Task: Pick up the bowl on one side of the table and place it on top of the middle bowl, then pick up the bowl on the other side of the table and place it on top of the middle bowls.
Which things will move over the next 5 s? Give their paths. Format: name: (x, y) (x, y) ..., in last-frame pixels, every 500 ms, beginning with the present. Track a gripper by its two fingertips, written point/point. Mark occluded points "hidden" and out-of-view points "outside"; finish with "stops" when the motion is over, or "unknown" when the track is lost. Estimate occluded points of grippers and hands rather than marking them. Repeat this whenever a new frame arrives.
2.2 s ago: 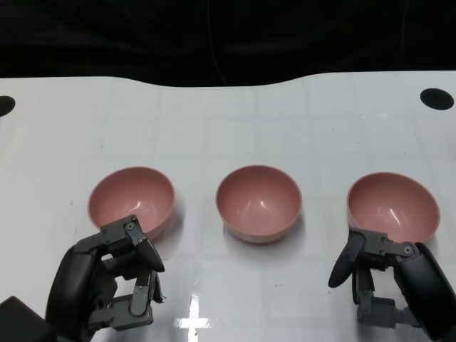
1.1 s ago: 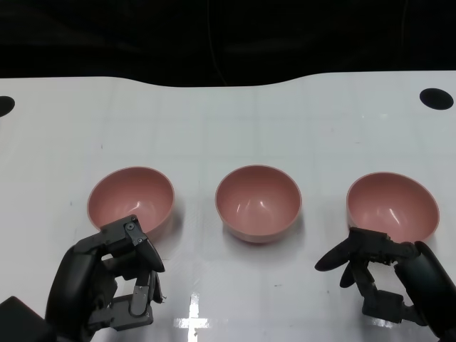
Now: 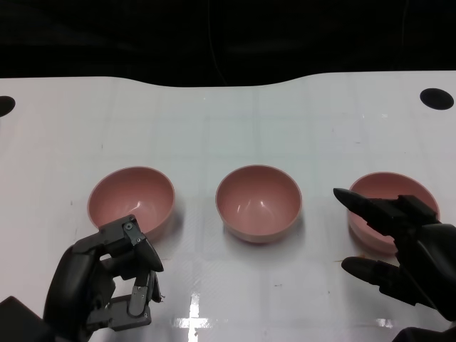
pink bowl: (393, 213) (393, 213) (393, 213) (393, 213) (393, 213) (393, 213) (375, 190) (356, 166) (310, 144) (264, 158) (261, 188)
left gripper: (151, 271)/(162, 271) (150, 271)/(161, 271) (149, 273)/(159, 272) (149, 273)/(159, 272) (149, 272)/(159, 272) (150, 271)/(160, 270) (151, 270)/(161, 269) (153, 269)/(163, 268) (154, 269)/(164, 268) (156, 269)/(166, 268) (161, 270)/(171, 270)
right gripper: (342, 264)/(333, 190) (343, 260)/(339, 180) (347, 255)/(346, 172) (352, 257)/(351, 177) (356, 259)/(354, 186) (358, 261)/(355, 199) (345, 236)/(343, 185) (331, 210)/(331, 172) (297, 191)/(295, 156) (264, 206)/(254, 172) (262, 232)/(249, 201)

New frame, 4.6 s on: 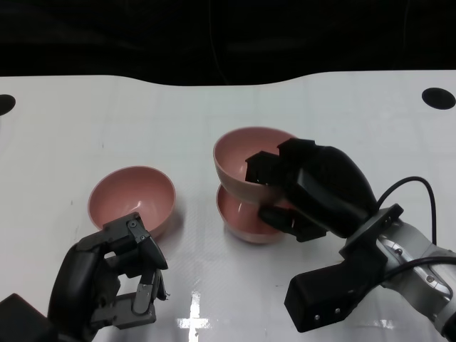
pink bowl: (258, 165) (261, 194) (259, 199) stops
pink bowl: (131, 205) (131, 205) (131, 205) (131, 205) (131, 205) (131, 205) (131, 205) (131, 205) (131, 205) (119, 207) (125, 194)
left gripper: (157, 269)/(167, 269) (162, 271)/(172, 270) (164, 270)/(175, 269) (163, 269)/(173, 267) (158, 266)/(168, 265) (159, 259)/(169, 246) (165, 251)/(174, 205) (157, 254)/(162, 161) (143, 255)/(158, 185) (131, 253)/(143, 217) (142, 236)/(144, 206)
right gripper: (259, 212)/(247, 180) (263, 237)/(249, 206) (256, 238)/(229, 191) (274, 240)/(248, 175) (302, 248)/(276, 191) (343, 257)/(311, 239) (367, 259)/(330, 264) (366, 269)/(333, 290) (364, 266)/(332, 289) stops

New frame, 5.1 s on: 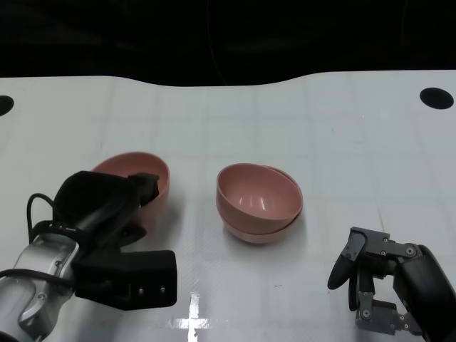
pink bowl: (127, 191) (158, 147) (209, 147) (246, 155) (256, 178) (260, 197) (261, 201) stops
left gripper: (145, 232)/(145, 202) (170, 194)/(172, 166) (210, 196)/(215, 168) (238, 204)/(247, 177) (242, 219)/(262, 195) (244, 223)/(278, 179) (243, 222)/(275, 138) (213, 235)/(229, 146) (177, 235)/(193, 193) (146, 237)/(163, 231) (142, 241)/(154, 240)

